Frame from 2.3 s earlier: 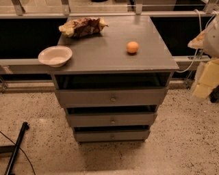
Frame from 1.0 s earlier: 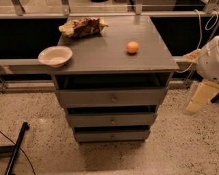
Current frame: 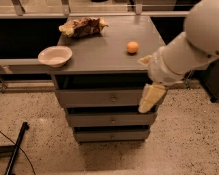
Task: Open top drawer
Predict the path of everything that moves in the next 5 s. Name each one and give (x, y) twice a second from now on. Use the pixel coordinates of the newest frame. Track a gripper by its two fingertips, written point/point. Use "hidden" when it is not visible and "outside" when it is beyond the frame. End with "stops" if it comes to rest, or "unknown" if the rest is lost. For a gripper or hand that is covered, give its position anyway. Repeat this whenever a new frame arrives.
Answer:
robot gripper with yellow fingers: (139, 61)/(142, 111) (136, 61)/(140, 110) (135, 68)/(143, 116) (135, 77)/(145, 122) (133, 79)/(145, 123) (135, 82)/(146, 124) (138, 85)/(147, 124) (134, 82)/(143, 118) (131, 80)/(139, 113) (130, 80)/(136, 108) (131, 84)/(134, 104)

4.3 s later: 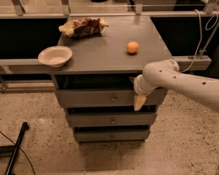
grey top drawer: (112, 91) (112, 91) (112, 91) (112, 93) (112, 96) (112, 96) (112, 96) (112, 96) (112, 97) stops
robot gripper with yellow fingers: (130, 78)/(137, 110) (131, 83)/(135, 106) (132, 87)/(133, 102) (132, 90)/(134, 102) (133, 95)/(134, 107) (132, 85)/(137, 113) (131, 86)/(137, 116) (131, 93)/(138, 118) (132, 96)/(140, 122) (134, 99)/(140, 121) (138, 109)/(140, 118)

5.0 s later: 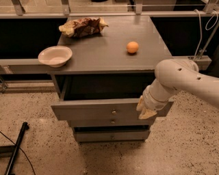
grey top drawer: (113, 98) (113, 98) (113, 98) (113, 98) (113, 98) (113, 98) (113, 101) (113, 104) stops
robot gripper with yellow fingers: (138, 109)/(140, 118) (135, 100)/(145, 126) (133, 94)/(146, 129) (132, 92)/(145, 127) (131, 94)/(141, 120) (132, 97)/(139, 116) (134, 104)/(140, 118) (136, 108)/(143, 122) (134, 101)/(147, 126) (131, 92)/(149, 126) (129, 84)/(147, 116)

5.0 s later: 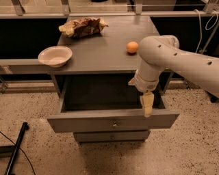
grey top drawer: (113, 104) (113, 104) (113, 104) (113, 105) (113, 105) (114, 108) (114, 111) (114, 114) (114, 118) stops
robot gripper with yellow fingers: (129, 84)/(147, 116) (134, 90)/(143, 107) (136, 95)/(142, 106) (137, 101)/(142, 109) (138, 107)/(142, 112) (138, 114)/(141, 117) (137, 120)/(141, 123) (137, 126)/(140, 129) (139, 132)/(142, 135) (140, 127)/(142, 130) (139, 111)/(142, 115)

